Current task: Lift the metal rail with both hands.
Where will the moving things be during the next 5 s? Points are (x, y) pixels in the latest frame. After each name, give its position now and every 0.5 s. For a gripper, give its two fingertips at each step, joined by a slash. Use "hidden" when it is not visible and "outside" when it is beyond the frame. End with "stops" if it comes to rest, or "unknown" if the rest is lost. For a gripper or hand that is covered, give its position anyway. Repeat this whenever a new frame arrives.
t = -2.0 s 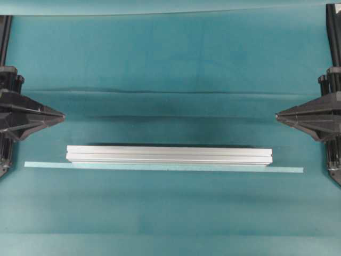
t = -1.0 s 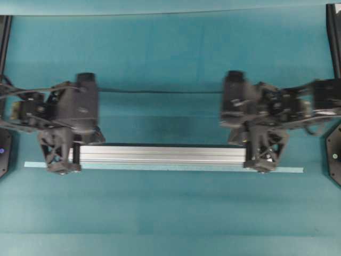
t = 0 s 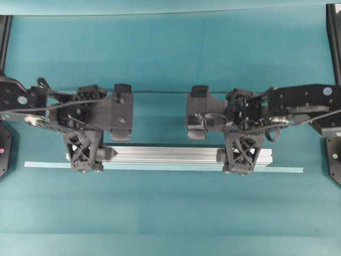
silver metal rail: (169, 156) (169, 156) (169, 156) (170, 155) (171, 152) (172, 149) (172, 142) (170, 127) (169, 111) (167, 97) (168, 93)
robot's left gripper: (127, 128)/(124, 157) (130, 131)/(127, 166) (130, 138)/(129, 171) (132, 141)/(131, 173) (133, 152)/(132, 164) (133, 152)/(132, 164) (132, 139)/(131, 152) (126, 126)/(126, 141) (122, 107)/(123, 124) (118, 92)/(119, 111) (118, 91)/(119, 110)
robot's right gripper: (216, 162)/(218, 132) (210, 172)/(211, 138) (204, 174)/(205, 142) (205, 176)/(206, 145) (208, 166)/(208, 153) (208, 166)/(209, 152) (215, 153)/(216, 139) (219, 143)/(219, 127) (225, 127)/(227, 108) (225, 118)/(227, 98) (224, 114)/(226, 93)

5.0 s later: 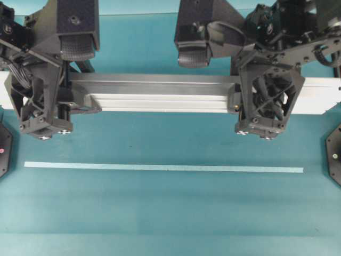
silver metal rail: (168, 93) (169, 92) (167, 112) (169, 130) (171, 140) (170, 147) (170, 154) stops
robot's left gripper: (118, 91)/(119, 110) (117, 92)/(118, 110) (125, 113)/(126, 129) (130, 129)/(131, 143) (135, 139)/(135, 151) (134, 144)/(134, 156) (134, 149)/(134, 161) (134, 149)/(135, 161) (136, 151)/(137, 163) stops
robot's right gripper: (224, 113)/(226, 93) (224, 112)/(226, 92) (217, 128)/(218, 110) (208, 141)/(209, 126) (206, 153)/(206, 140) (206, 164)/(206, 151) (207, 168)/(207, 155) (207, 167)/(206, 153) stops

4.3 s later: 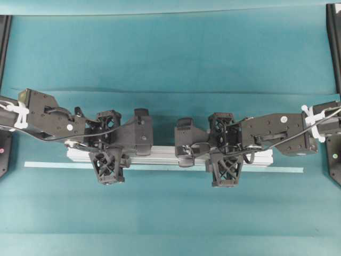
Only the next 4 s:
robot's left gripper: (136, 151)/(136, 163) (136, 152)/(136, 164) (135, 153)/(135, 165) (134, 153)/(135, 165) (140, 158)/(140, 170) (135, 152)/(136, 174) (132, 137)/(130, 170) (120, 113)/(118, 153) (100, 93)/(97, 139)
robot's right gripper: (205, 166)/(205, 153) (205, 166)/(205, 153) (205, 172)/(204, 147) (203, 174)/(205, 143) (204, 173)/(206, 142) (205, 173)/(207, 142) (196, 169)/(200, 136) (200, 145)/(204, 107) (240, 127)/(241, 84)

